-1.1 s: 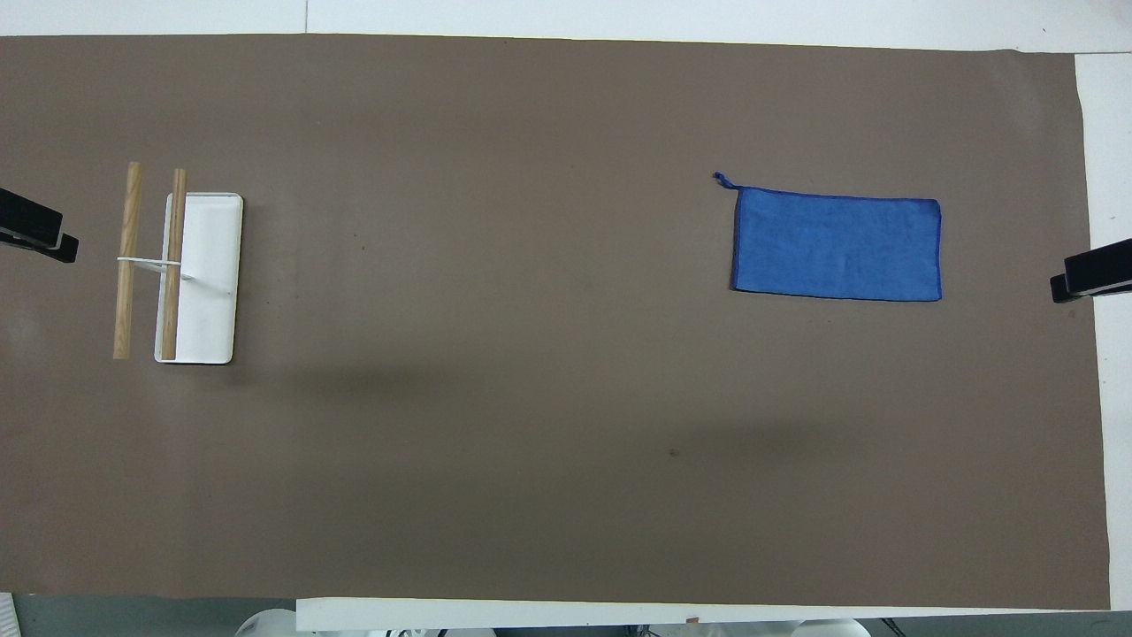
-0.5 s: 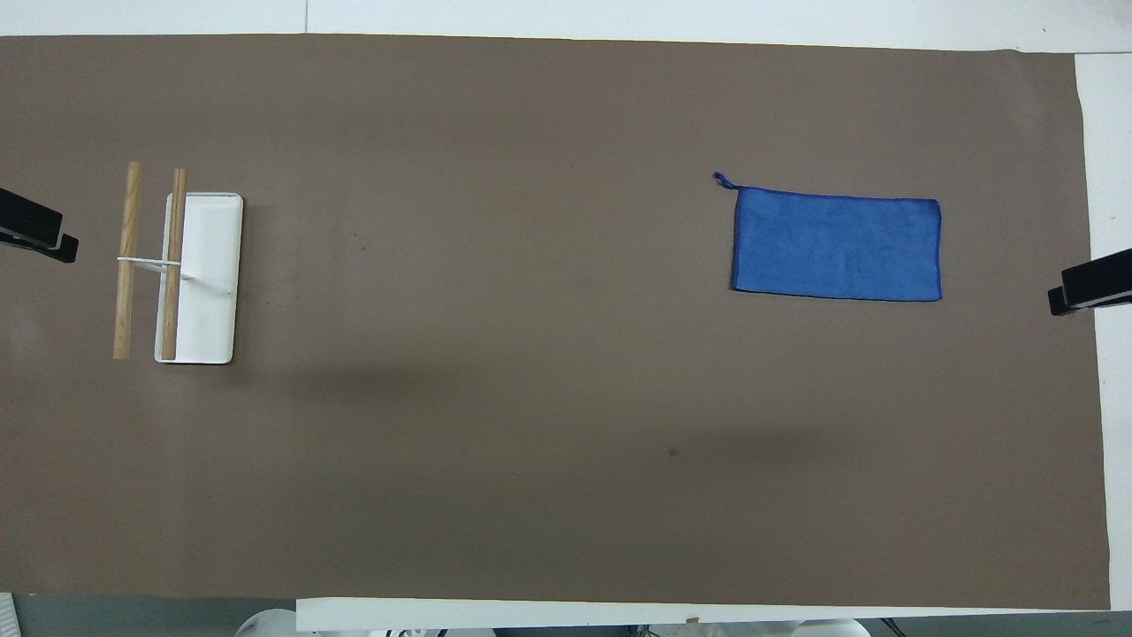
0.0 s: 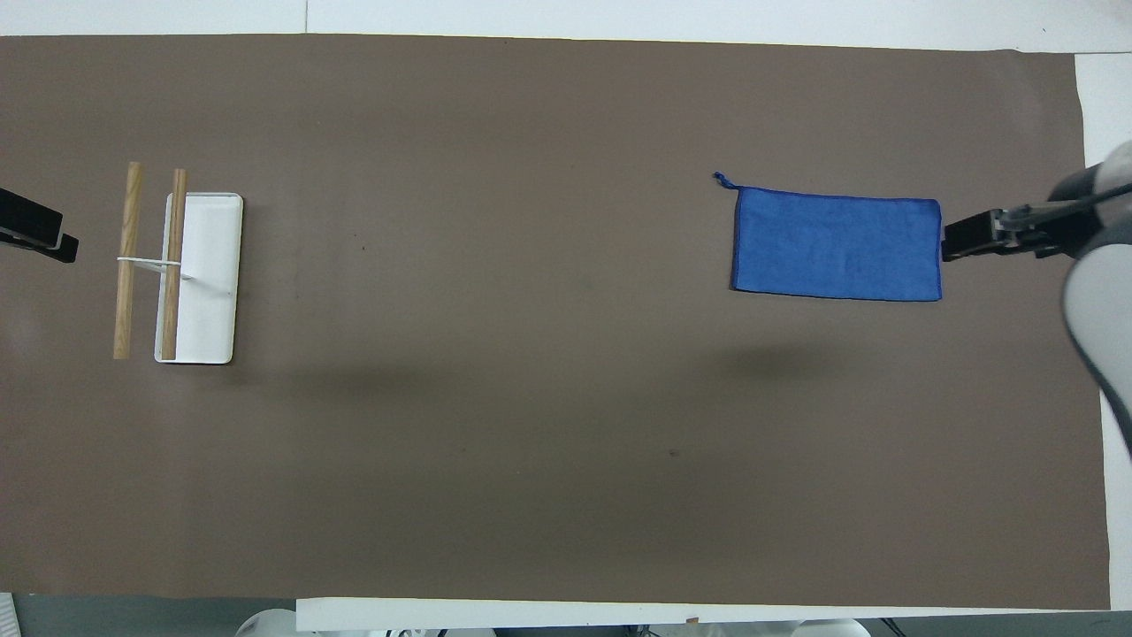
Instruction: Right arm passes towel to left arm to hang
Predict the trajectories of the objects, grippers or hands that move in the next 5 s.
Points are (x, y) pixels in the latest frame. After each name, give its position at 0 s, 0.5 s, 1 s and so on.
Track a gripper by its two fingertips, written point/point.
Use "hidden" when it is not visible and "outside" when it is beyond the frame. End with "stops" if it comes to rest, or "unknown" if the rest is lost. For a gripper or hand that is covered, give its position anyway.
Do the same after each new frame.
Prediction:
blue towel: (837, 244) (837, 244) (837, 244) (837, 246) (830, 249) (757, 226) (571, 274) (436, 271) (389, 266) stops
robot's left gripper: (55, 251)/outside (55, 251)/outside (55, 251)/outside (55, 251)/outside (55, 251)/outside (55, 251)/outside (55, 275)/outside (199, 249)/(114, 295) (292, 231)/(249, 305) (318, 226)/(294, 284) (330, 232)/(311, 275)
robot's right gripper: (1032, 249)/(944, 252) (888, 255)/(824, 255) (867, 268)/(815, 271) (859, 274)/(818, 276) (839, 273)/(835, 273) (770, 233)/(766, 232) (577, 260)/(573, 257) (448, 247)/(445, 241) (407, 241)/(405, 235) stops

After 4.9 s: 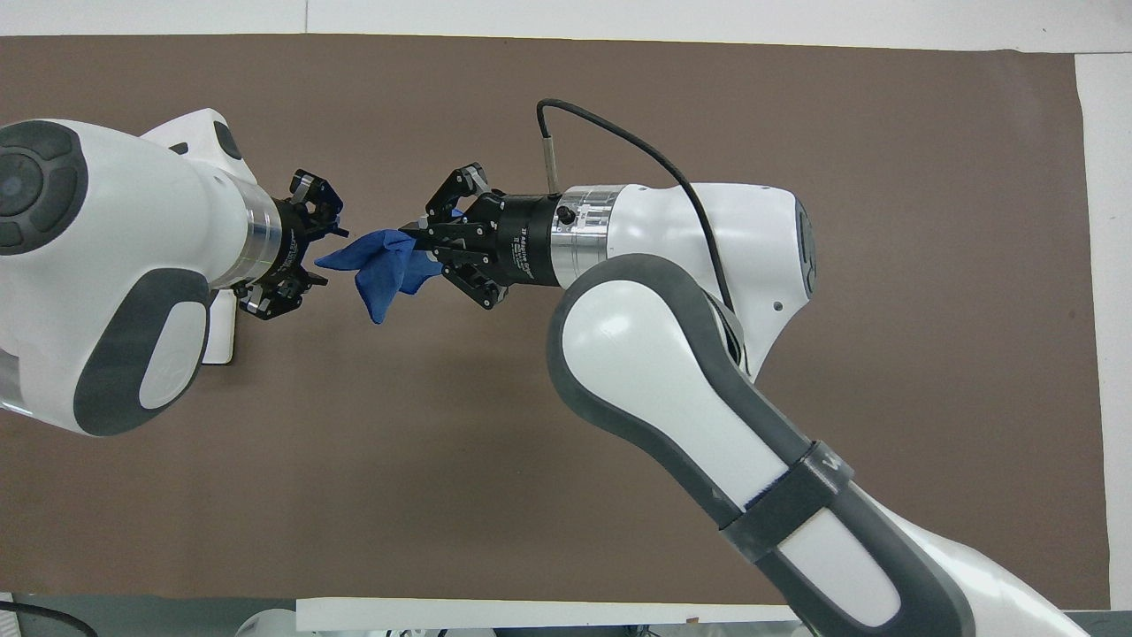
blue towel: (382, 265) (384, 264) (379, 271) (376, 278) (326, 283) (213, 260) (137, 245) (134, 250) (150, 250) (166, 250) (173, 250)
robot's left gripper: (330, 233)/(311, 277) (328, 234)/(314, 268) (321, 256)/(320, 257) (317, 247)/(316, 248) (290, 238)/(289, 240) (168, 226)/(167, 228) outside outside (8, 238)/(6, 240) (21, 227)/outside (19, 250)/outside
robot's right gripper: (404, 241)/(402, 235) (404, 239)/(402, 233) (396, 247)/(395, 240) (409, 253)/(400, 225) (590, 254)/(533, 206) (806, 214)/(733, 217) (1055, 228)/(950, 228) outside/(1061, 255) outside/(1074, 265) outside/(1071, 274) outside/(1063, 285)

